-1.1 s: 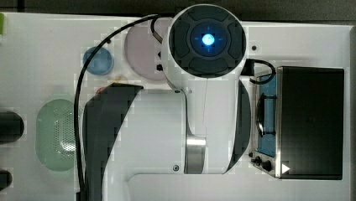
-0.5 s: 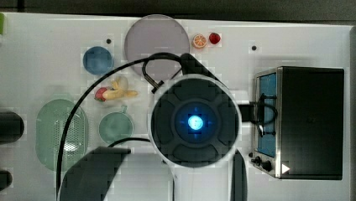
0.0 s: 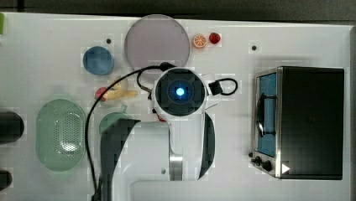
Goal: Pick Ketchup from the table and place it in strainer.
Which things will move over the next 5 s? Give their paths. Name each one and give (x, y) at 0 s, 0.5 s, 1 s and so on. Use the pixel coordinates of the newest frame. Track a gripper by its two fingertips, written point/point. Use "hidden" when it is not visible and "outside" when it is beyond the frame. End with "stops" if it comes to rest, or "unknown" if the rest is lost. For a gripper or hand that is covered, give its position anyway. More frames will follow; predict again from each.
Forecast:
red ketchup bottle: (162, 113) hidden hidden (162, 113) (163, 109) (159, 102) (147, 99) (111, 110) (74, 121) (59, 127) hidden
gripper: (191, 114)/(163, 102) (184, 111)/(157, 113) (179, 108)/(155, 112) (178, 122)/(157, 125) (177, 115)/(163, 117) (180, 115)/(163, 117) (169, 107)/(150, 111) (122, 122)/(103, 125) (81, 133)/(61, 134) (64, 137)/(45, 136) (71, 137)/(44, 134)

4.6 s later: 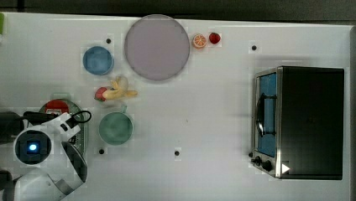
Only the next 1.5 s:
red ketchup bottle: (59, 127) hidden hidden (68, 127)
gripper: (65, 136)/(46, 134) (72, 135)/(44, 131) (92, 116)/(63, 108) (164, 111)/(138, 90)

